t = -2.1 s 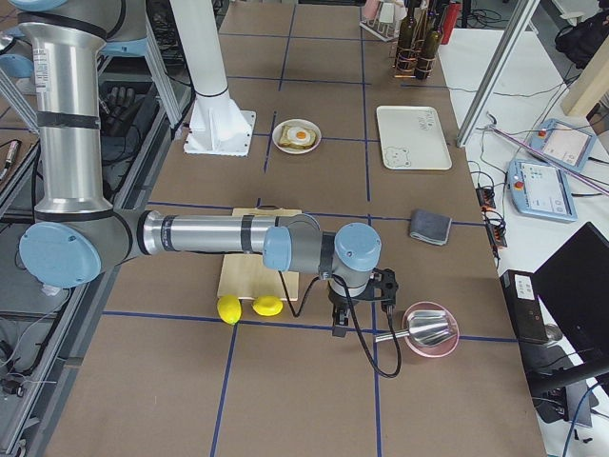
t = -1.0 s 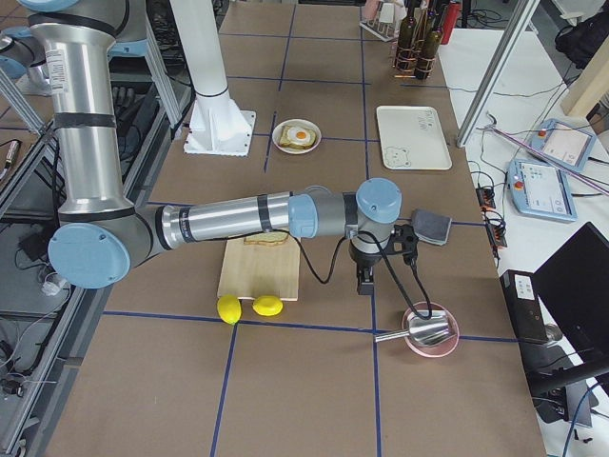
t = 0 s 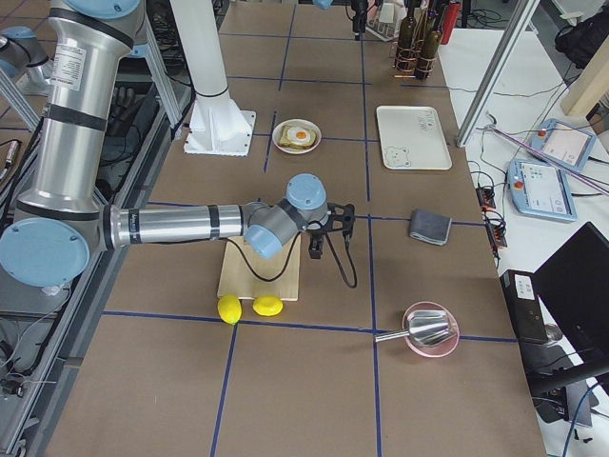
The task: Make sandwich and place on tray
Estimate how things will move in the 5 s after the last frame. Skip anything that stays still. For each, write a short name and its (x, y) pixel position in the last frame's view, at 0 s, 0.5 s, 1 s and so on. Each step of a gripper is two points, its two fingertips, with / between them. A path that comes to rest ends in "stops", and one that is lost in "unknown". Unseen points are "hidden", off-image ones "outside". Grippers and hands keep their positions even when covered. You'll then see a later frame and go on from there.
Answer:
robot's left gripper: (360, 34)/(355, 41) (349, 55)/(345, 62) (345, 61)/(343, 68) stops
robot's right gripper: (322, 224)/(318, 251) (293, 211)/(288, 236) (276, 217)/(271, 241) (272, 224)/(267, 247) (271, 230)/(268, 246) (269, 235)/(267, 245) (268, 238)/(266, 246) (267, 238)/(265, 246) (267, 237)/(265, 245) (266, 240)/(264, 248) (265, 244)/(264, 247)

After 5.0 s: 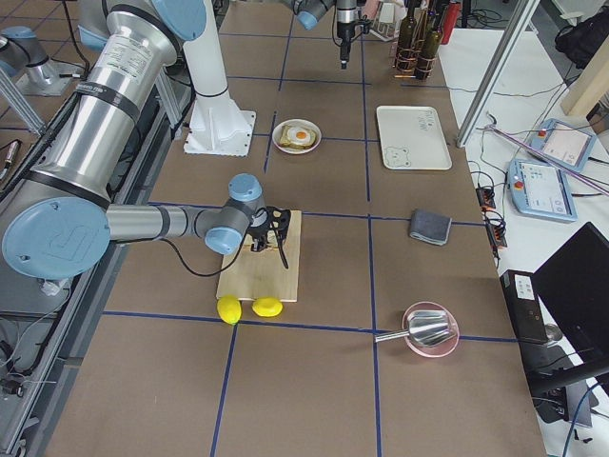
plain bread slice: (265, 236) (266, 228) (270, 216) (288, 189) (310, 156) (310, 134) (301, 127) (299, 131) stops
robot's left gripper: (345, 62)/(342, 69) (345, 62)/(342, 69) (345, 63)/(343, 69) (347, 64)/(345, 70) (345, 67)/(343, 74) (341, 71)/(340, 77) (340, 72)/(339, 78) (340, 72)/(339, 78) (339, 73)/(338, 79) (326, 86)/(325, 93) (307, 105)/(306, 110)
robot's right gripper: (265, 244)/(264, 247) (267, 237)/(266, 240) (271, 218)/(271, 220) (287, 194)/(287, 195) (311, 158)/(310, 160) (311, 130)/(310, 131) (297, 125)/(297, 126) (297, 131)/(297, 132) (301, 136)/(300, 137) (310, 125)/(306, 138) (326, 114)/(320, 136)

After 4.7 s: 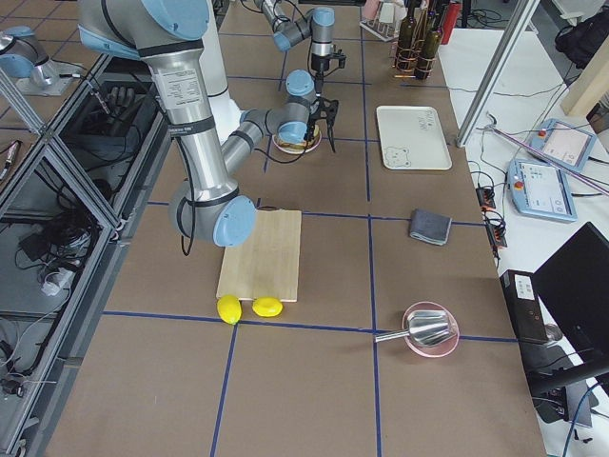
plain bread slice: (299, 132) (299, 132) (299, 132) (299, 132) (299, 132) hidden hidden (372, 114) (391, 116) (411, 118) (418, 122)
round white plate: (297, 136) (297, 136) (297, 136) (297, 136) (297, 136) (308, 133) (334, 127) (366, 120) (386, 122) (406, 125) (413, 128)
bread slice with fried egg: (297, 137) (297, 137) (297, 137) (297, 137) (297, 137) hidden hidden hidden hidden (414, 127) (413, 129)
robot's left gripper: (318, 95)/(317, 101) (302, 111)/(301, 117) (298, 118)/(297, 123) (297, 122)/(297, 123) (297, 123)/(296, 124) (302, 118)/(302, 119) (324, 106)/(324, 106) (350, 108)/(350, 108) (376, 111)/(377, 111) (389, 117)/(390, 117) (389, 120)/(390, 120)
robot's right gripper: (316, 119)/(311, 137) (331, 114)/(324, 136) (336, 113)/(329, 135) (338, 112)/(330, 135) (341, 111)/(334, 134) (347, 117)/(340, 140) (357, 142)/(355, 165) (360, 170)/(365, 190) (359, 192)/(367, 213) (357, 196)/(364, 219) (359, 197)/(366, 220)

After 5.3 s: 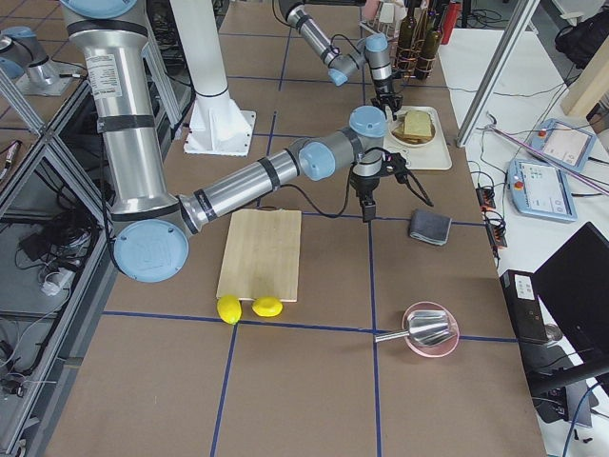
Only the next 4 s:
robot's left gripper: (385, 120)/(392, 120) (375, 97)/(390, 98) (373, 58)/(384, 63) (371, 26)/(373, 35) (360, 5)/(358, 16) outside outside stops
robot's right gripper: (359, 197)/(366, 221) (359, 200)/(365, 223) (356, 212)/(361, 237) (340, 245)/(347, 273) (320, 270)/(325, 301) (319, 269)/(323, 301) (316, 275)/(316, 309) stops

